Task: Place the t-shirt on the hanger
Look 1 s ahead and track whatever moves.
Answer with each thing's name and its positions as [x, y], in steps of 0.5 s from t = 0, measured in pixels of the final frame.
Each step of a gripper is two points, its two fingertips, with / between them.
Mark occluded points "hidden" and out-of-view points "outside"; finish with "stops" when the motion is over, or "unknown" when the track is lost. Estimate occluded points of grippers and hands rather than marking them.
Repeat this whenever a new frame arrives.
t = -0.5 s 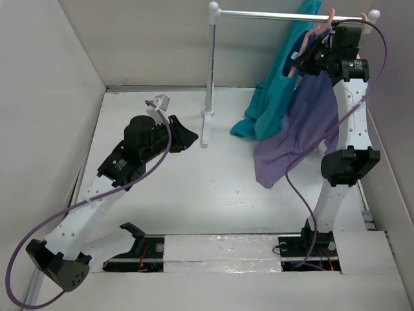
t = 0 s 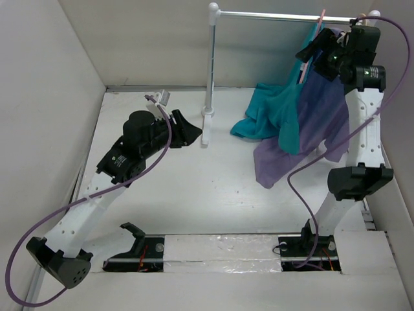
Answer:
robot's left gripper: [194, 130]/[200, 130] [185, 111]/[200, 111] [173, 130]/[187, 127]
robot's right gripper: [298, 53]/[314, 66] [313, 74]/[334, 81] [291, 167]/[303, 156]

